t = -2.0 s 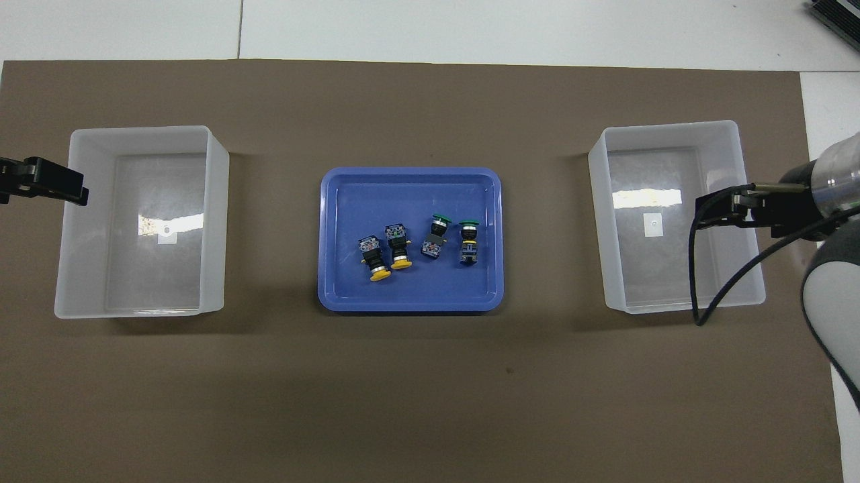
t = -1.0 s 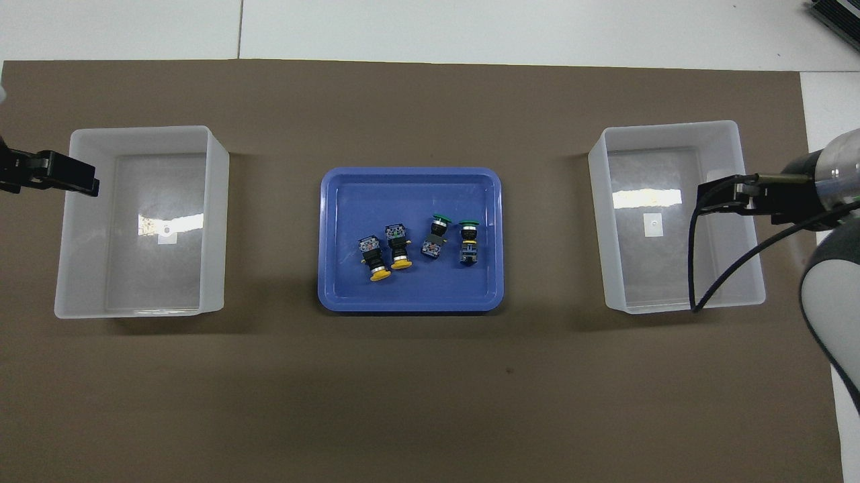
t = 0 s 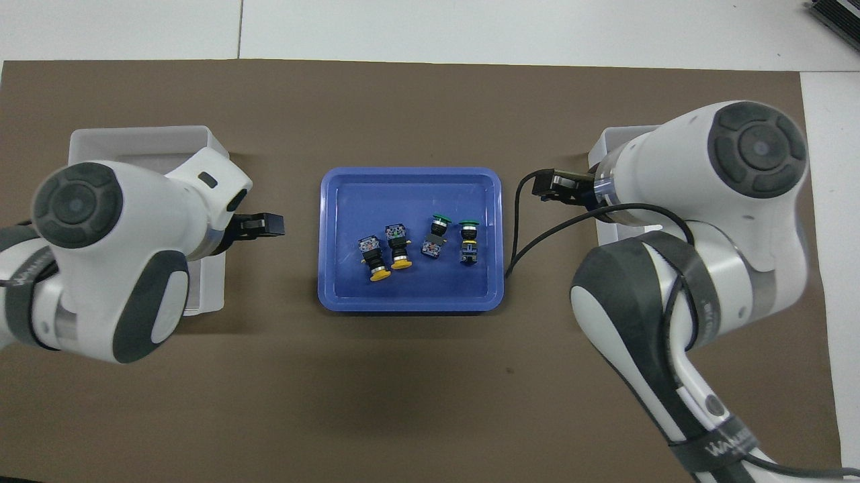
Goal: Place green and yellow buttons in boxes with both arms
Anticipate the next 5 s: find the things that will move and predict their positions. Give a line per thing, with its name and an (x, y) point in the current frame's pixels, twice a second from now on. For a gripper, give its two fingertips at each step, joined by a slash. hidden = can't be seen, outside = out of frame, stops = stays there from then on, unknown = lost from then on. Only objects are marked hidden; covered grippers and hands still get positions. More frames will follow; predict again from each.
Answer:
green button: (469, 243) (469, 243) hidden hidden hidden (467, 241) (513, 219) (628, 184) (680, 189) (681, 199) (679, 205)
robot's left gripper: (272, 227)/(216, 233) (337, 223)/(288, 237) (368, 224)/(329, 239) (382, 232)/(349, 247) (383, 236)/(361, 246) (381, 236)/(363, 244) (369, 238)/(366, 239) (368, 231)/(360, 235) (389, 234)/(356, 249) (390, 247)/(365, 257) (385, 253)/(364, 260)
robot's right gripper: (602, 209)/(544, 194) (515, 226)/(463, 215) (502, 242)/(453, 235) (490, 250)/(445, 246) (479, 247)/(450, 245) (475, 251)/(459, 250) (513, 230)/(496, 227) (633, 198)/(614, 197) (689, 202)/(672, 202) (689, 213)/(673, 212) (693, 213)/(669, 211)

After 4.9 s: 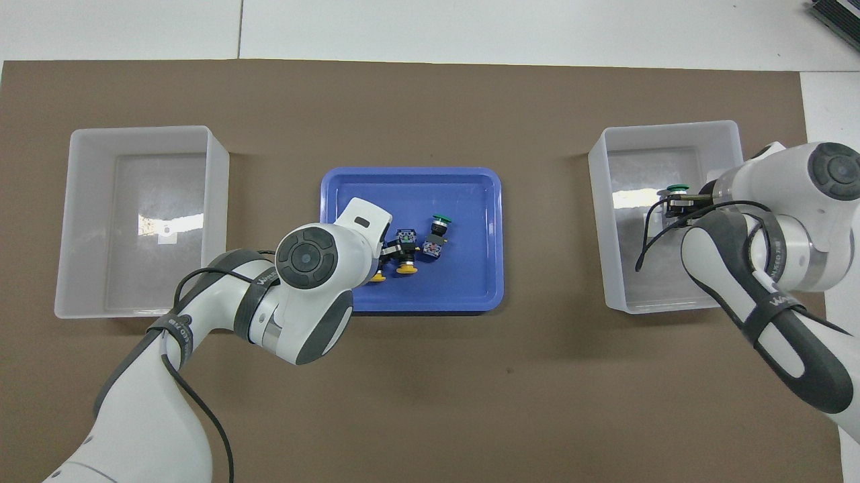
yellow button: (375, 262) (372, 260) (307, 215) (198, 196) (172, 223) (177, 236) (177, 237) (177, 237) hidden hidden (177, 237)
green button: (435, 236) (435, 236) (435, 236) (435, 236) (435, 236) hidden hidden hidden hidden hidden (609, 180)
robot's left gripper: (385, 253)/(364, 260) (384, 251)/(363, 258) (330, 210)/(308, 219) (215, 189)/(190, 195) (182, 215)/(159, 221) (182, 229)/(156, 236) (180, 216)/(129, 226) (214, 209)/(161, 222) (279, 208)/(232, 227) (307, 222)/(270, 237) (369, 226)/(335, 242)
robot's right gripper: (692, 214)/(669, 212) (708, 198)/(664, 197) (684, 188)/(630, 185) (564, 213)/(514, 202) (483, 221)/(459, 215) (455, 237)/(431, 232) (451, 241)/(425, 236) (446, 243)/(420, 238) (446, 242)/(427, 238) (517, 206)/(495, 201) (617, 192)/(593, 190)

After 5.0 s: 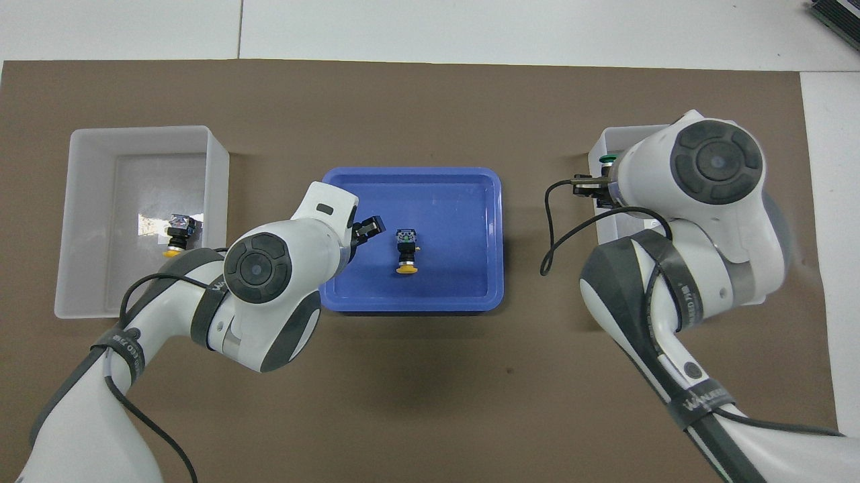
yellow button: (406, 251) (406, 251) (406, 251) (404, 251) (403, 250) (378, 227) (290, 212) (213, 214) (134, 208) (119, 214) (131, 233)
green button: (609, 180) (664, 194) (658, 201) stops
robot's left gripper: (371, 225)/(338, 241) (407, 233)/(373, 245) (418, 242)/(385, 252) (415, 246)/(393, 253) (414, 247)/(394, 252) (385, 222)/(365, 230) (297, 204)/(273, 211) (221, 214)/(195, 218) (149, 208)/(124, 210) (130, 215)/(106, 215) (138, 228)/(108, 228)
robot's right gripper: (623, 193)/(598, 191) (677, 203)/(654, 207) (668, 211)/(647, 214) (673, 211)/(653, 215) (686, 207)/(647, 215) (706, 203)/(654, 203) (726, 204)/(669, 196) (757, 228)/(692, 218) (745, 214)/(680, 207) stops

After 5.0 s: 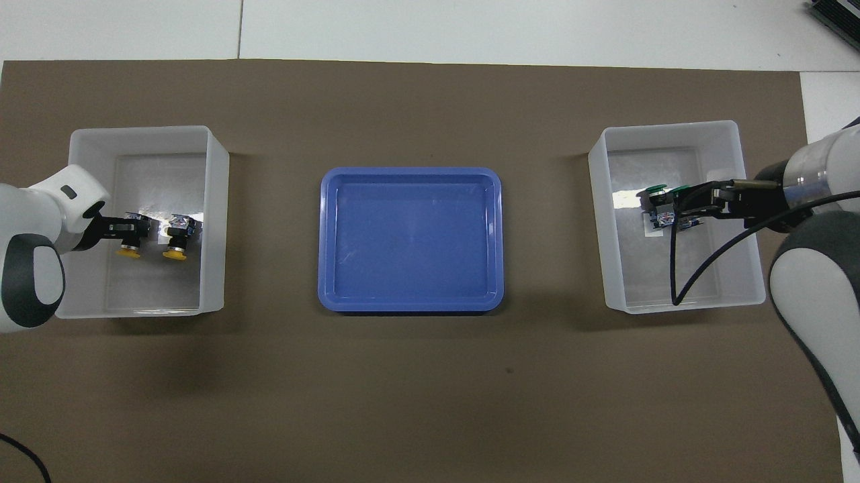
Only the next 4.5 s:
robot's left gripper: (139, 228)/(107, 228) (141, 226)/(89, 224) (126, 217)/(63, 212) (85, 216)/(8, 210) (85, 216)/(10, 211) (88, 225)/(14, 221) (90, 231)/(16, 227) stops

